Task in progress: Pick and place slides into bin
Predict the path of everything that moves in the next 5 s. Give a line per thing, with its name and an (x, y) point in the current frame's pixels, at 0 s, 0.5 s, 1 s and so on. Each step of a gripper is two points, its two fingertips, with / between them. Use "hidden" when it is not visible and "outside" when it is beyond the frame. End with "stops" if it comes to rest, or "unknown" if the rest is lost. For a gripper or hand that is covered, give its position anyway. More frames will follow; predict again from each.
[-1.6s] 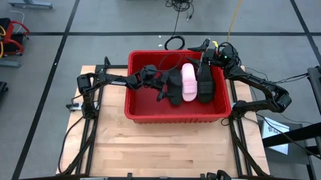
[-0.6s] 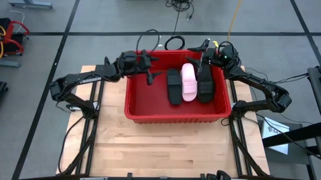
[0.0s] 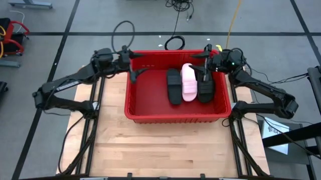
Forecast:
robot's left gripper: (145, 55)/(149, 68) (134, 58)/(137, 71) (136, 65)/(139, 77) (136, 71)/(138, 83) (130, 71)/(133, 84) (126, 72)/(129, 84) (124, 76)/(127, 88) (123, 78)/(126, 90) (123, 80)/(126, 91) (124, 81)/(127, 91) (124, 83)/(128, 93)
robot's right gripper: (189, 64)/(190, 55) (195, 67)/(195, 59) (194, 72)/(193, 66) (195, 87)/(194, 79) (206, 90)/(204, 82) (216, 92)/(214, 84) (221, 97)/(219, 89) (219, 97)/(217, 89) (212, 98)/(211, 91) (206, 96)/(206, 90) (206, 97)/(206, 90)

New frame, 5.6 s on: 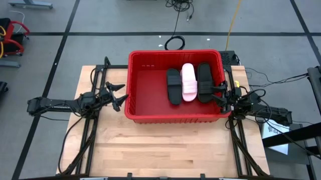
robot's left gripper: (127, 88)/(130, 97) (126, 86)/(129, 96) (122, 82)/(125, 92) stops

